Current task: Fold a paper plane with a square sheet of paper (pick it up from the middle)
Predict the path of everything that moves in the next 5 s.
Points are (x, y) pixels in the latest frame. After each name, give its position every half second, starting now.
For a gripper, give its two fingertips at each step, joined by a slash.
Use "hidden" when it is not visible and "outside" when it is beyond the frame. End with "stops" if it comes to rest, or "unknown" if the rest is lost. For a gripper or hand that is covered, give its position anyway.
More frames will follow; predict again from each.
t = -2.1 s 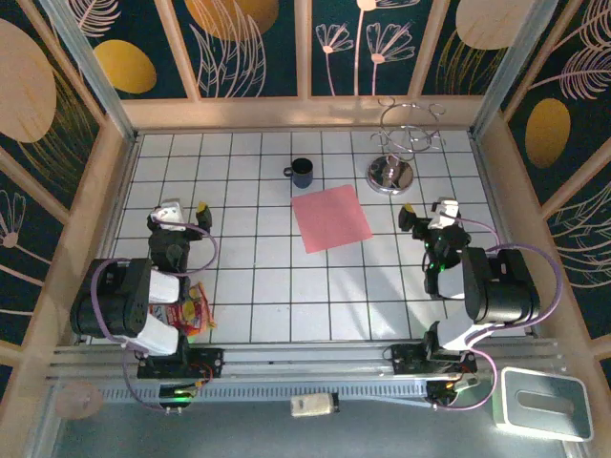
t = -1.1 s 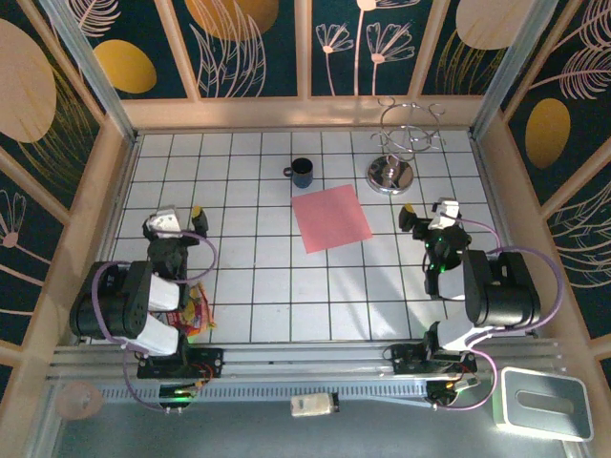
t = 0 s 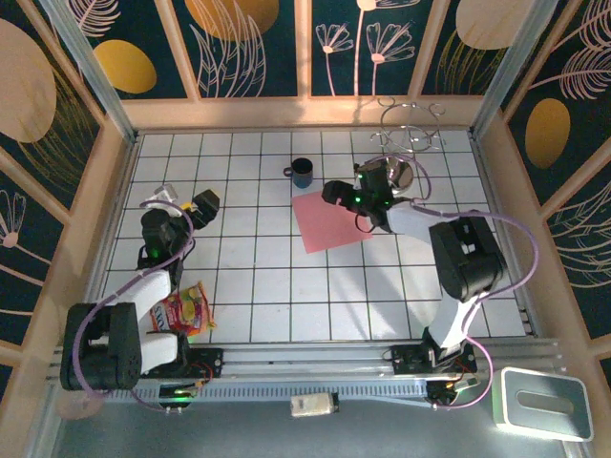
pink square sheet of paper: (331, 219) (323, 229) (315, 239) (306, 249) (306, 249) (306, 249) (306, 249) (306, 249) (305, 247) stops
robot's left gripper: (190, 203)/(211, 191) (209, 211)/(222, 198) (232, 210)/(244, 199) (267, 230)/(286, 221) (279, 235)/(309, 229) (285, 238)/(316, 235) (280, 247)/(308, 243) (278, 249)/(301, 242) stops
robot's right gripper: (327, 191)/(349, 198) (325, 196)/(345, 206) (313, 214)/(331, 229) (325, 203)/(340, 221) (358, 197)/(378, 216) (364, 202)/(385, 220) (331, 222)/(345, 230) (321, 239)/(329, 244) (317, 239)/(325, 244) (312, 240)/(316, 243) (308, 241)/(311, 244)

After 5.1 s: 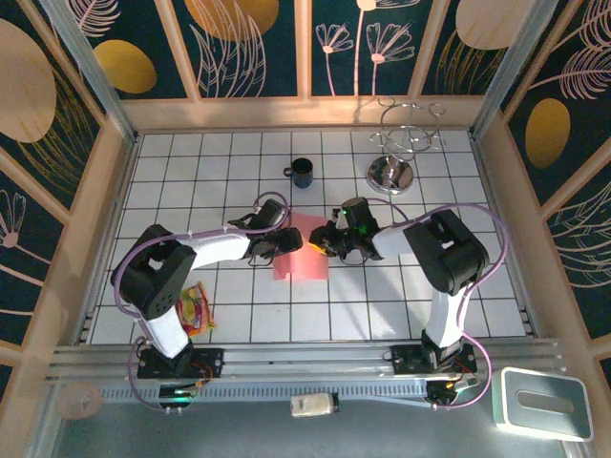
pink square sheet of paper: (302, 246) (302, 244) (309, 196) (329, 188) (329, 189) (340, 188) (351, 188) (333, 210) (314, 232) (310, 238) (310, 239)
robot's left gripper: (279, 248)/(296, 242) (284, 240)/(292, 238) (308, 195)/(314, 193) (319, 183)/(322, 180) (312, 189)/(315, 186) (309, 194)/(314, 189) (271, 201)/(295, 190) (268, 216)/(291, 205) (277, 231)/(292, 222) (286, 236)/(299, 229) (292, 237)/(303, 234)
robot's right gripper: (308, 241)/(311, 245) (334, 213)/(339, 219) (339, 200)/(345, 210) (338, 194)/(337, 203) (341, 194)/(342, 197) (344, 195)/(344, 195) (359, 179)/(359, 179) (318, 210)/(318, 210) (318, 229)/(318, 229) (318, 235)/(318, 235) (317, 236)/(317, 236)

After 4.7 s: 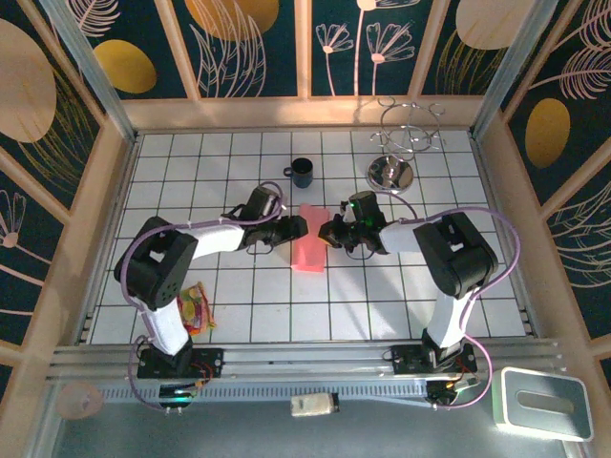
robot's left gripper: (291, 236)/(305, 230) (293, 238)/(301, 236) (292, 239)/(298, 237) (292, 240)/(299, 239) (291, 239)/(299, 239) (291, 239)/(299, 239) (291, 240)/(299, 239) (291, 240)/(299, 239) (283, 221)/(297, 220) (309, 223)/(312, 222) (309, 235)/(311, 235)
robot's right gripper: (317, 236)/(317, 236) (317, 236)/(317, 236) (326, 224)/(333, 230) (337, 221)/(343, 227) (337, 221)/(343, 227) (336, 223)/(341, 228) (319, 234)/(321, 236) (318, 241)/(319, 242) stops

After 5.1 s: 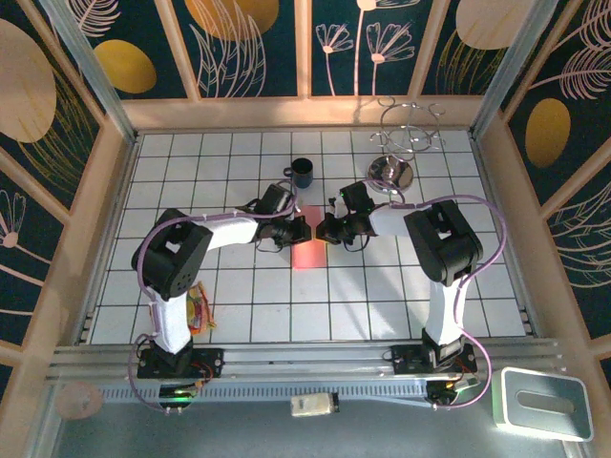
robot's left gripper: (308, 238)/(310, 238) (299, 241)/(300, 241) (287, 237)/(288, 237) (298, 232)/(300, 231) (299, 226)/(300, 226) (283, 227)/(285, 226) (293, 229)/(295, 228) (302, 221)/(304, 221) (297, 222)/(299, 221) (277, 209)/(279, 208) (293, 214)/(295, 213)

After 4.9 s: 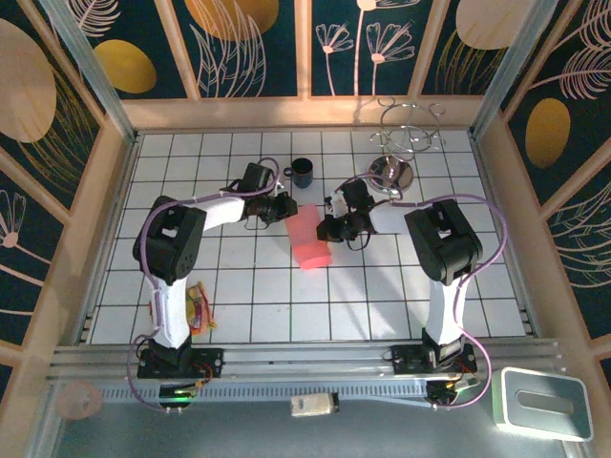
robot's left gripper: (293, 212)/(296, 212) (279, 208)/(282, 207) (290, 226)/(291, 225) (301, 250)/(303, 249) (291, 256)/(292, 255) (301, 254)/(303, 253) (293, 266)/(296, 265) (299, 259)/(300, 258) (293, 269)/(295, 269) (294, 240)/(297, 239) (302, 232)/(307, 229)

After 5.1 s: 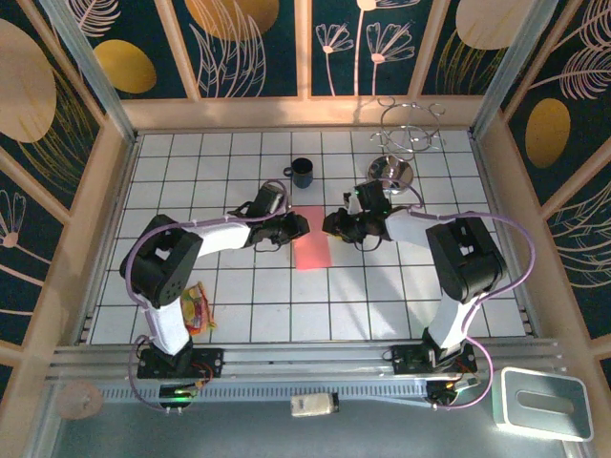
robot's left gripper: (302, 232)/(307, 230) (298, 237)/(304, 234) (298, 237)/(304, 234) (298, 237)/(304, 234) (298, 237)/(304, 234) (298, 236)/(304, 233) (295, 210)/(303, 207) (292, 233)/(301, 229) (292, 236)/(300, 233) (291, 234)/(298, 231) (291, 226)/(297, 224)
robot's right gripper: (322, 229)/(328, 232) (324, 235)/(332, 239) (322, 254)/(330, 258) (322, 253)/(326, 256) (323, 253)/(326, 255) (326, 255)/(327, 255) (331, 261)/(331, 261) (325, 264)/(325, 264) (317, 259)/(317, 259) (302, 249)/(302, 249) (301, 250)/(302, 251)

